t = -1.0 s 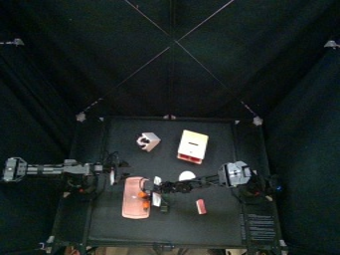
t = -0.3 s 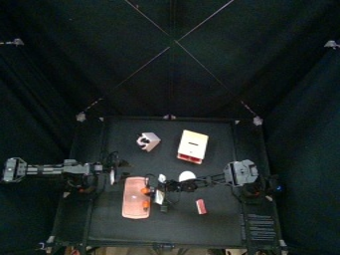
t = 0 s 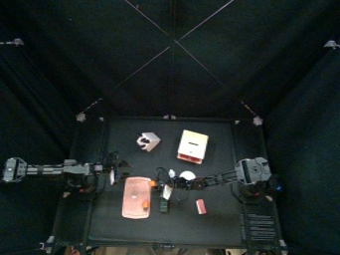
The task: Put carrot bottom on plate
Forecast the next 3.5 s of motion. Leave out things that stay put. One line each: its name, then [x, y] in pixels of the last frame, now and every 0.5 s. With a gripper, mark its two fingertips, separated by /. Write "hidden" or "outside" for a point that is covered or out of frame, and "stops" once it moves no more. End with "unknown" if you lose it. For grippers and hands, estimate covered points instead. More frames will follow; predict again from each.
orange carrot piece: [153, 184] [171, 176] [179, 178] [181, 179] [183, 179] [184, 179] stops
robot's right gripper: [154, 187]/[157, 178] [172, 183]/[175, 175] [178, 185]/[181, 177] [180, 184]/[184, 177] [181, 184]/[185, 177] stops

